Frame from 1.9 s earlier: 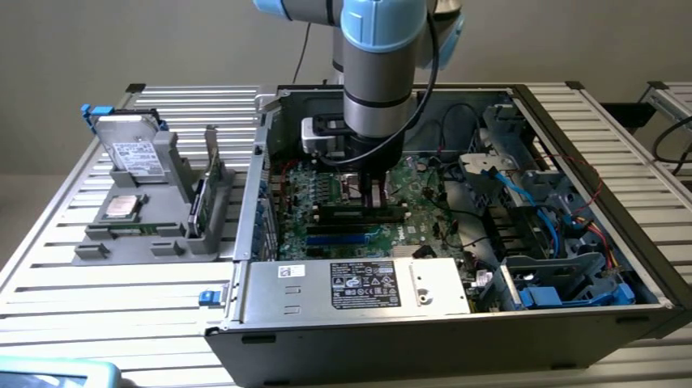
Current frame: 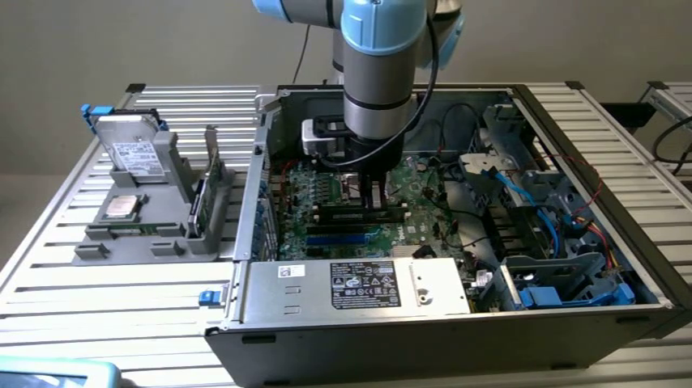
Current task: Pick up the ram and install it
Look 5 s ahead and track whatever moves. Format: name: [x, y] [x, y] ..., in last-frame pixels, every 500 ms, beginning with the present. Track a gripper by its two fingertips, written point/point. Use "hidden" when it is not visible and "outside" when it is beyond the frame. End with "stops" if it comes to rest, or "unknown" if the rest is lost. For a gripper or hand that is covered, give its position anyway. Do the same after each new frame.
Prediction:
gripper: [367, 207]/[369, 219] [368, 204]/[369, 217] [368, 199]/[370, 212] [369, 196]/[371, 208] [370, 187]/[372, 199] [371, 185]/[373, 197] [371, 185]/[373, 197] [371, 185]/[373, 197] [371, 185]/[373, 197] [371, 188]/[372, 195] [372, 191]/[372, 192]

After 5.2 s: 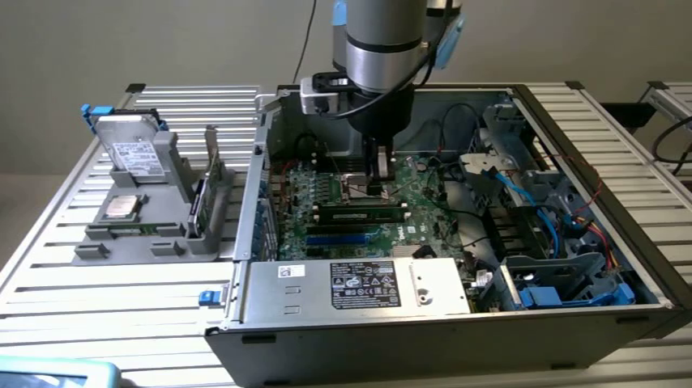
gripper: [374, 192]/[374, 192] [377, 195]/[377, 196] [382, 199]/[382, 200] [383, 203]/[383, 204] [382, 207]/[382, 208] stops

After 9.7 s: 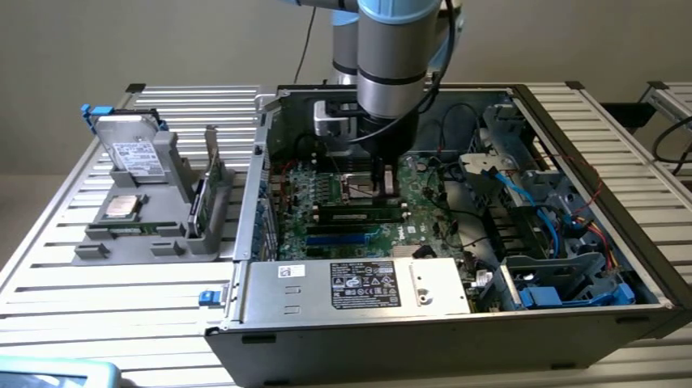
gripper: [379, 204]/[379, 204] [375, 204]/[375, 204] [369, 204]/[369, 204] [361, 204]/[361, 205] [354, 206]/[354, 206] [348, 209]/[348, 209] [345, 210]/[345, 211] [345, 205]/[345, 206] [348, 201]/[348, 202] [358, 195]/[358, 195] [367, 189]/[367, 190]

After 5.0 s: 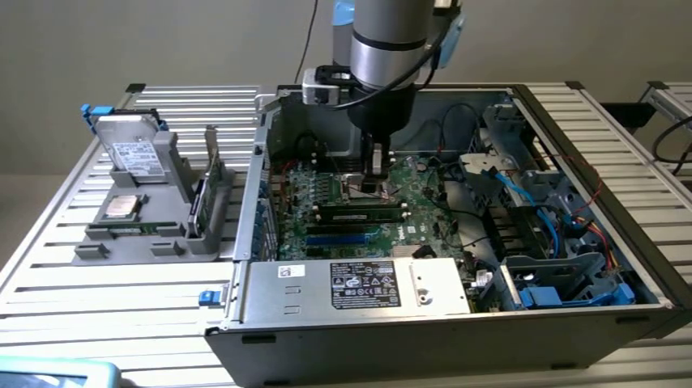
gripper: [367, 189]/[367, 190] [370, 189]/[370, 190] [371, 189]/[371, 190] [371, 189]/[371, 190] [371, 189]/[371, 190] [371, 187]/[371, 188] [371, 184]/[371, 184] [372, 180]/[372, 180] [372, 176]/[372, 176] stops

